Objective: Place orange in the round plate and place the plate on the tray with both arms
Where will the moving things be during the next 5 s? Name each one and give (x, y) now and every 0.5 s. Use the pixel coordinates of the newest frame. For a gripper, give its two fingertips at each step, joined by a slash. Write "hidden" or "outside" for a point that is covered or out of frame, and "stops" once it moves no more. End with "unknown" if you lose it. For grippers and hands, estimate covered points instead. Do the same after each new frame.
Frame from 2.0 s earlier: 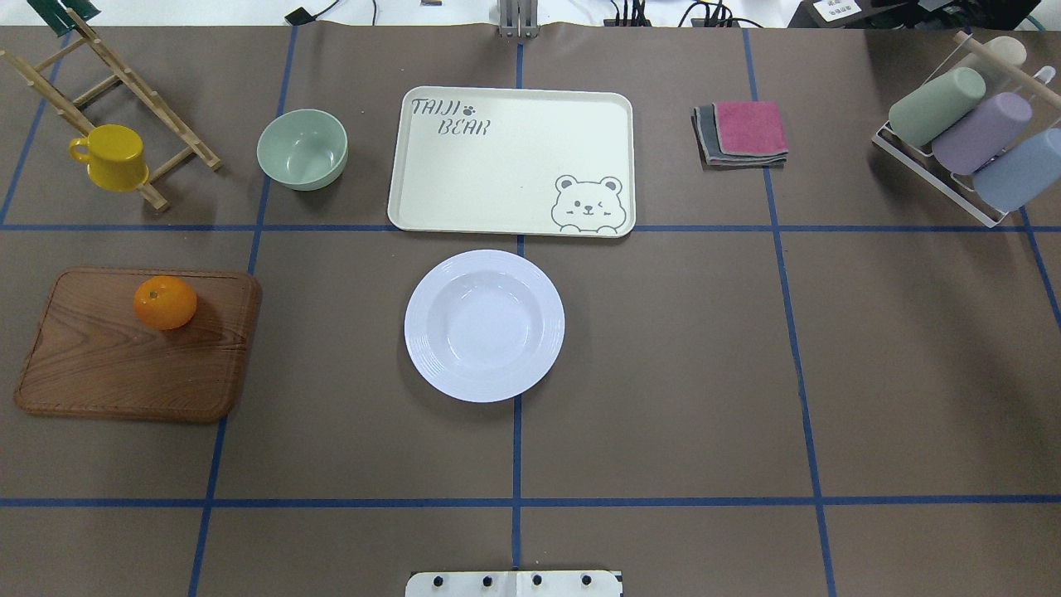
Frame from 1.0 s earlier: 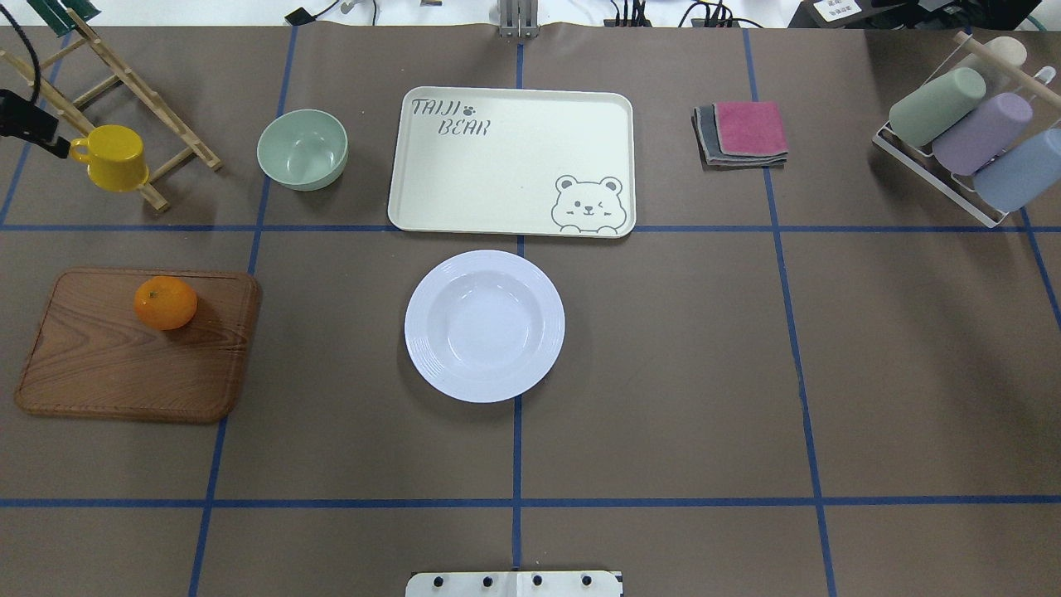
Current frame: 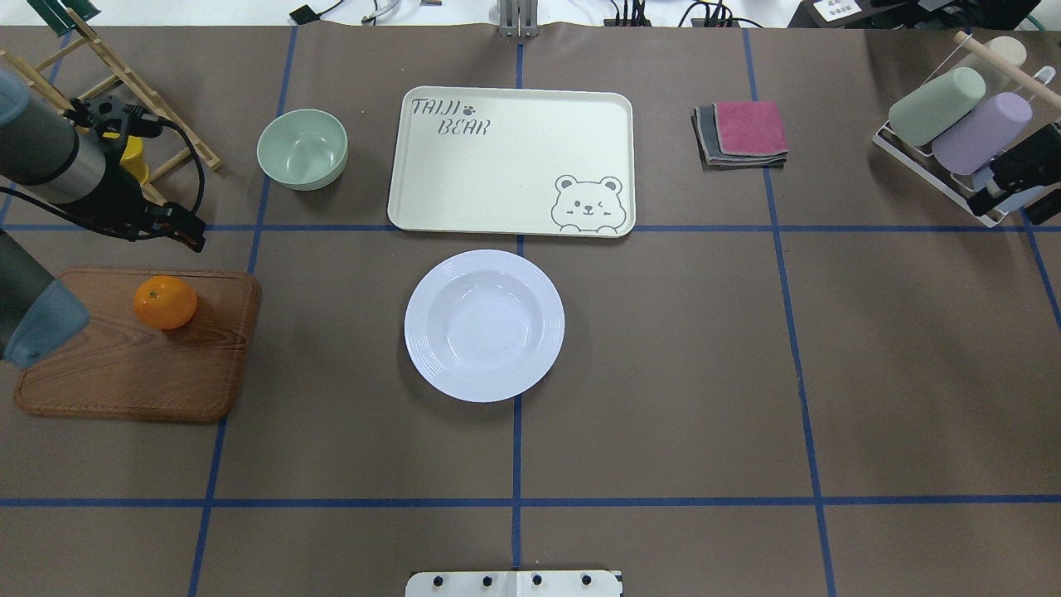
orange: (164, 302) (164, 302) (164, 302) (168, 304) (179, 304) (247, 271) (329, 265) (412, 293) (451, 316) (462, 304) (472, 293)
robot's left gripper: (138, 234)/(198, 245) (113, 264)/(172, 276) (132, 282)/(190, 293) (145, 292)/(200, 304) (161, 292)/(205, 302) (229, 262)/(273, 271) (310, 256)/(357, 261) (392, 283)/(439, 287) (431, 314)/(479, 321) (435, 322)/(494, 332) (418, 314)/(479, 323)
robot's right gripper: (976, 211)/(1030, 218) (922, 222)/(968, 235) (913, 227)/(959, 239) (908, 230)/(954, 242) (852, 244)/(898, 252) (808, 241)/(853, 253) (787, 219)/(825, 233) (764, 197)/(800, 214) (747, 192)/(781, 207) (741, 197)/(774, 210) (716, 185)/(750, 197)

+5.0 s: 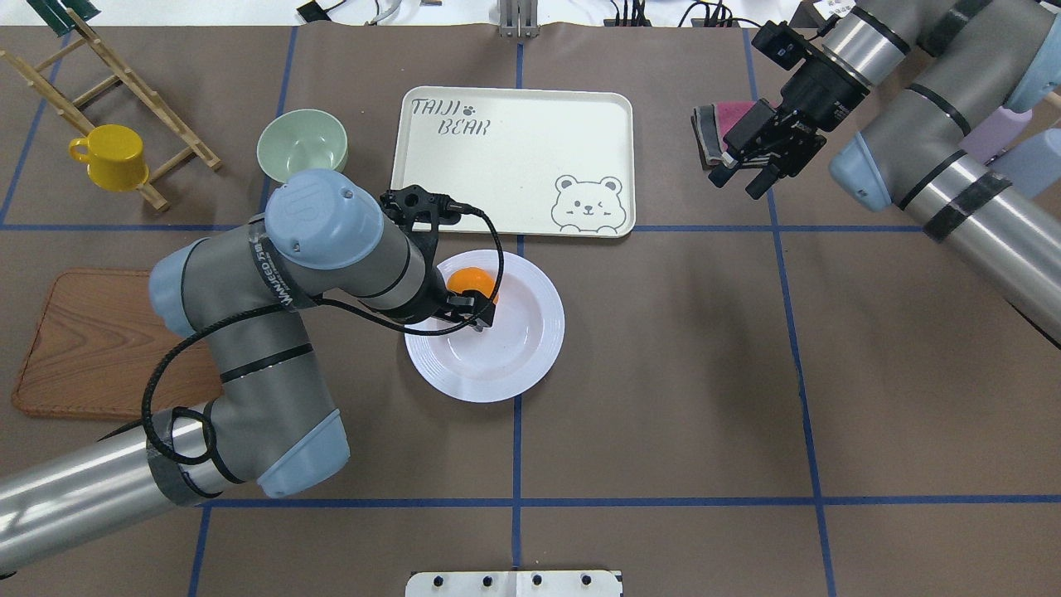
orange: (472, 292) (479, 292) (476, 294) (473, 294) (469, 295) (470, 294) (470, 294) (468, 294) (459, 294) (451, 294) (463, 321)
white round plate: (484, 325) (484, 325) (484, 325) (484, 325) (484, 325) (484, 325) (484, 325) (481, 325) (472, 324) (463, 324) (458, 320)
robot's left gripper: (415, 313)/(477, 322) (377, 305)/(439, 313) (342, 297)/(403, 307) (309, 299)/(369, 310) (297, 298)/(357, 308) (280, 299)/(340, 309) (269, 301)/(328, 314) (268, 301)/(327, 314) (262, 294)/(320, 309) stops
robot's right gripper: (713, 186)/(747, 197) (679, 217)/(718, 217) (656, 257)/(693, 249) (607, 237)/(653, 238) (593, 237)/(644, 247) (623, 269)/(671, 281) (592, 275)/(638, 294) (538, 311)/(582, 335) (510, 330)/(552, 357) (502, 356)/(519, 366) (498, 357)/(507, 364)

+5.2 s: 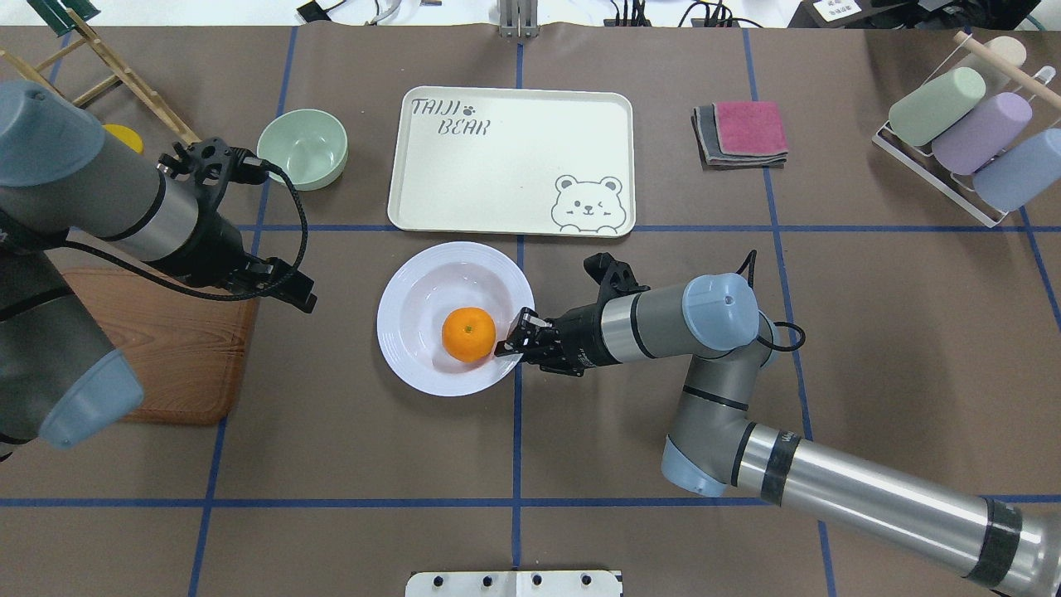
orange: (469, 333) (449, 286) (453, 202) (470, 179) (488, 157) (504, 137) (511, 141) stops
white round plate: (456, 318) (467, 275) (459, 226) (481, 203) (504, 180) (524, 159) (529, 159) stops
robot's left gripper: (252, 291)/(310, 304) (242, 289)/(300, 301) (240, 288)/(298, 301) (240, 287)/(298, 300) (240, 287)/(298, 300) (239, 288)/(297, 300) (238, 288)/(297, 301) (233, 289)/(292, 301) (225, 278)/(284, 289) (218, 273)/(278, 284) (193, 262)/(254, 270)
robot's right gripper: (498, 350)/(506, 356) (509, 295)/(514, 300) (500, 238)/(503, 241) (509, 211)/(511, 214) (548, 188)/(550, 191) (561, 179)/(562, 182) (559, 169)/(577, 200) (619, 176)/(649, 224) (737, 169)/(768, 215) (852, 218)/(889, 251) (932, 264)/(976, 283)

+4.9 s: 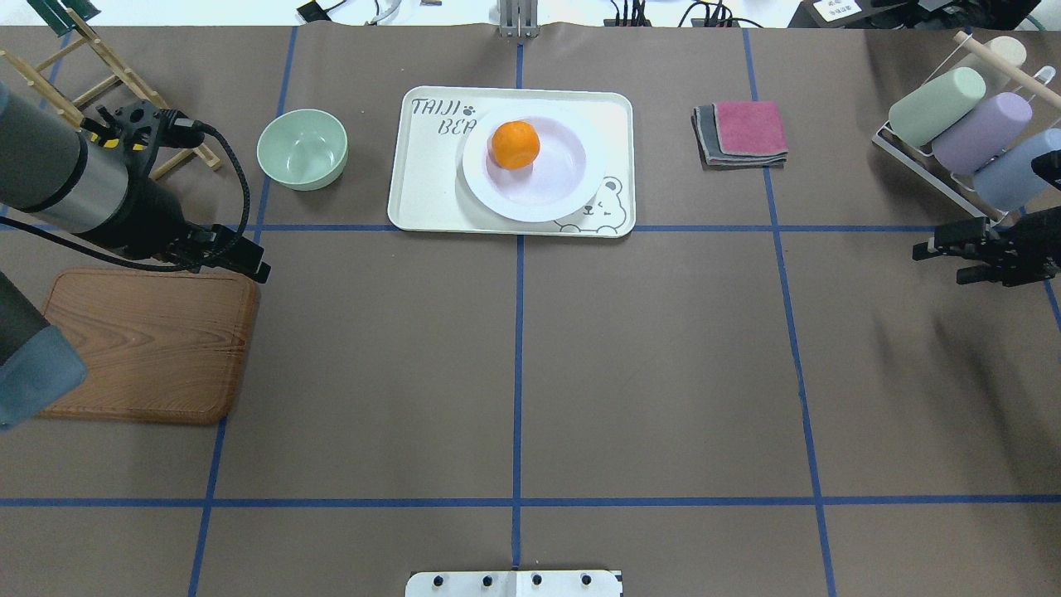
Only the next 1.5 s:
robot's left gripper: (202, 265)/(262, 274) (116, 241)/(180, 246) outside/(68, 212) outside/(11, 199)
robot's right gripper: (917, 254)/(959, 276) (980, 293)/(1028, 306) (1024, 326)/outside outside

